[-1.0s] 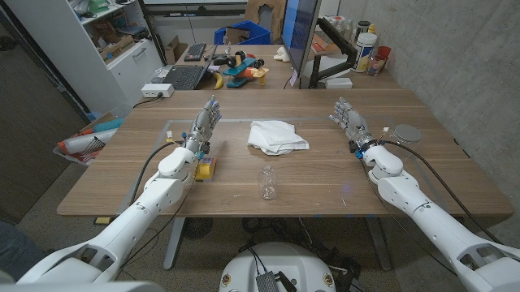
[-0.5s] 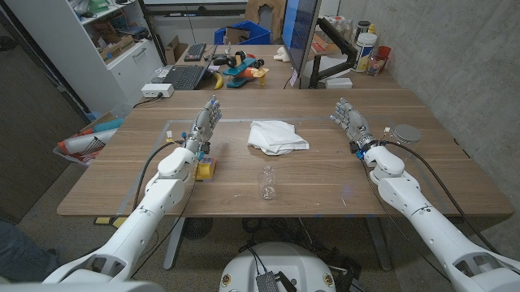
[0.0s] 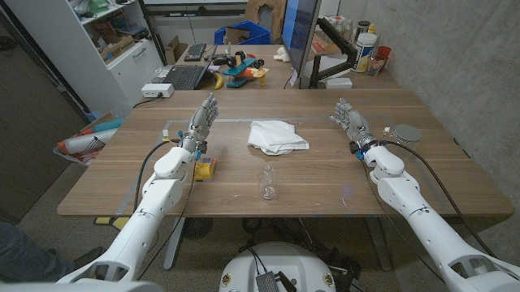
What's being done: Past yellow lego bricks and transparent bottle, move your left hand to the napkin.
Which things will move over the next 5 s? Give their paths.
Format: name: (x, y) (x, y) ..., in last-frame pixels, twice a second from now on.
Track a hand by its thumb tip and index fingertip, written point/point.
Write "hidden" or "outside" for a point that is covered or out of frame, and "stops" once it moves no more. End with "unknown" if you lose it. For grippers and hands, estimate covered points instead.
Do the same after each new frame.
left robot hand: (211, 94)/(214, 99) (212, 93)/(214, 98) (214, 91)/(215, 96) (215, 88)/(214, 93) (219, 86)/(217, 89) (223, 83)/(220, 85) (228, 81)/(223, 82) (234, 81)/(228, 79) (240, 82)/(232, 78) (245, 84)/(236, 78) (251, 86)/(242, 78)

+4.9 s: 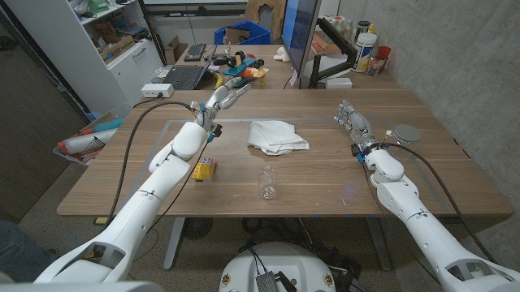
left robot hand: (250, 86)/(240, 78) (256, 88)/(246, 79) (262, 92)/(251, 80) (269, 97)/(255, 83) (273, 101)/(260, 85) (276, 105)/(264, 88) (279, 111)/(269, 94) (281, 119)/(272, 101) (281, 124)/(272, 105) (280, 127)/(272, 109) (279, 129)/(272, 111)

